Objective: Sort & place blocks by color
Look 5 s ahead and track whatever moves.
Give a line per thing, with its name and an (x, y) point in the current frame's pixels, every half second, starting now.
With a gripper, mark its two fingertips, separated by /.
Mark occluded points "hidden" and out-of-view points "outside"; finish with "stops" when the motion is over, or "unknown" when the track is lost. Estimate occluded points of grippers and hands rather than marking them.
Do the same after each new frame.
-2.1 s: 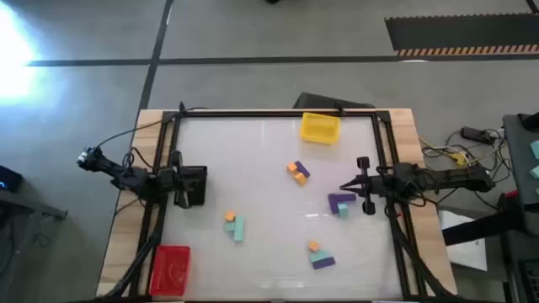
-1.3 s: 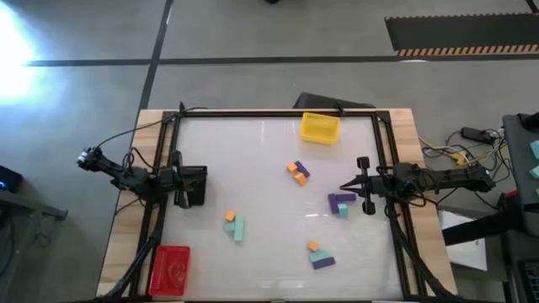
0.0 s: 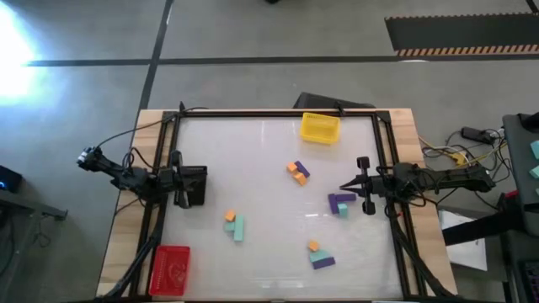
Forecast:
robot's left gripper: (211, 176)/(211, 176) (210, 175)/(210, 175) (201, 166)/(201, 167) (195, 159)/(195, 160) (206, 151)/(206, 151) (230, 160)/(230, 160) (248, 190)/(248, 190) (226, 224)/(226, 224) (229, 217)/(231, 218) (228, 208)/(239, 215) (226, 209)/(236, 218)
robot's right gripper: (338, 191)/(338, 191) (338, 190)/(338, 190) (338, 189)/(338, 189) (343, 177)/(343, 177) (347, 174)/(347, 174) (350, 171)/(350, 171) stops

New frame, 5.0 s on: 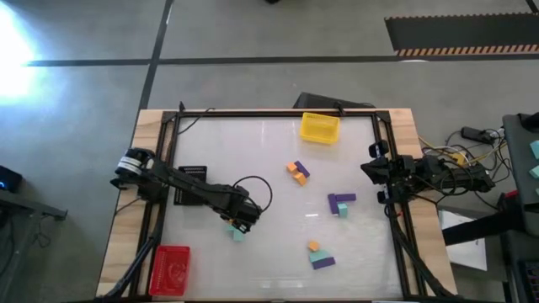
robot's left gripper: (226, 209)/(236, 218) (222, 208)/(231, 216) (222, 209)/(230, 215) (226, 208)/(230, 213) (205, 187)/(205, 194) (190, 176)/(190, 183) (193, 174)/(193, 181) (193, 173)/(193, 182) (224, 168)/(227, 177) (254, 167)/(255, 178) (251, 164)/(253, 175)
robot's right gripper: (352, 169)/(352, 169) (352, 169)/(352, 169) (352, 169)/(352, 169) (352, 169)/(352, 169) (352, 170)/(352, 170) (352, 170)/(352, 170) (351, 170)/(351, 170) (351, 170)/(351, 170) (349, 171)/(349, 171) (339, 163)/(339, 163) (324, 160)/(324, 160)

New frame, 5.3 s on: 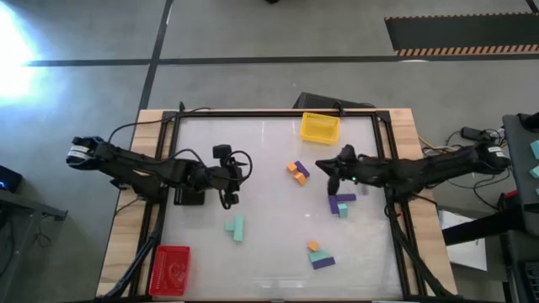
robot's right gripper: (316, 163)/(316, 163) (329, 187)/(329, 187) (331, 197)/(331, 196) (328, 204)/(336, 198) (323, 207)/(331, 200) (321, 206)/(328, 199) (320, 206)/(325, 202) (317, 202)/(319, 199) (309, 175)/(310, 171) (314, 137)/(314, 133) (316, 126)/(316, 122)

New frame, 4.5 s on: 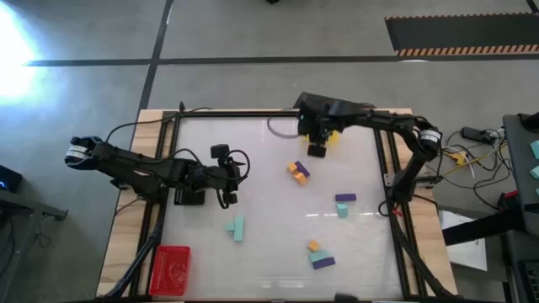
orange cube: (300, 178) (300, 178) (300, 178) (300, 178) (300, 178) hidden hidden hidden hidden hidden (285, 184)
robot's left gripper: (245, 165)/(247, 175) (245, 164)/(247, 175) (245, 164)/(247, 175) (245, 165)/(247, 175) (247, 165)/(248, 175) (247, 165)/(248, 175) (247, 165)/(248, 175) (247, 165)/(248, 175) (247, 165)/(248, 175) (250, 168)/(251, 178) (262, 176)/(263, 187)
robot's right gripper: (314, 137)/(314, 133) (316, 126)/(316, 122) (315, 132)/(317, 124) (318, 131)/(322, 124) (304, 154)/(309, 148) (299, 172)/(306, 164) (297, 180)/(305, 171) (294, 180)/(301, 172) (296, 178)/(300, 175) (295, 180)/(298, 176) (286, 188)/(288, 181)

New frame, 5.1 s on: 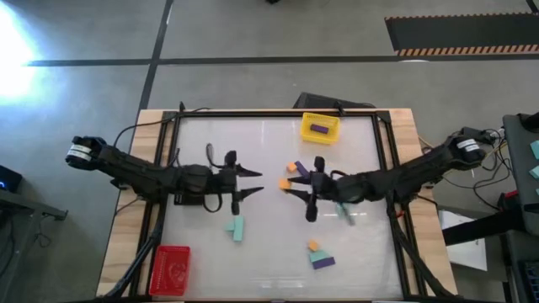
orange cube: (285, 184) (286, 192) (286, 192) (286, 194) (279, 190) (248, 175) hidden hidden hidden hidden hidden
robot's left gripper: (262, 176)/(264, 187) (268, 180)/(269, 191) (287, 189)/(287, 200) (291, 192)/(291, 200) (290, 191)/(291, 198) (228, 170)/(233, 174) (187, 175)/(193, 178) (185, 176)/(194, 180) (189, 175)/(199, 180) (221, 170)/(229, 177) (241, 207)/(246, 214)
robot's right gripper: (286, 188)/(288, 182) (288, 195)/(288, 188) (287, 195)/(287, 188) (287, 196)/(287, 188) (290, 197)/(290, 184) (305, 175)/(309, 162) (307, 175)/(310, 162) stops

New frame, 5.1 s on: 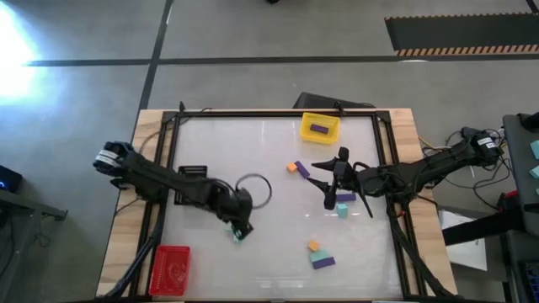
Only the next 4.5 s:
robot's left gripper: (241, 218)/(245, 224) (229, 238)/(229, 246) (227, 221)/(226, 236) (233, 219)/(232, 234) (232, 220)/(232, 231) (232, 223)/(232, 229) (222, 235)/(223, 242) (173, 268)/(177, 274) (168, 264)/(173, 269) (170, 262)/(175, 268)

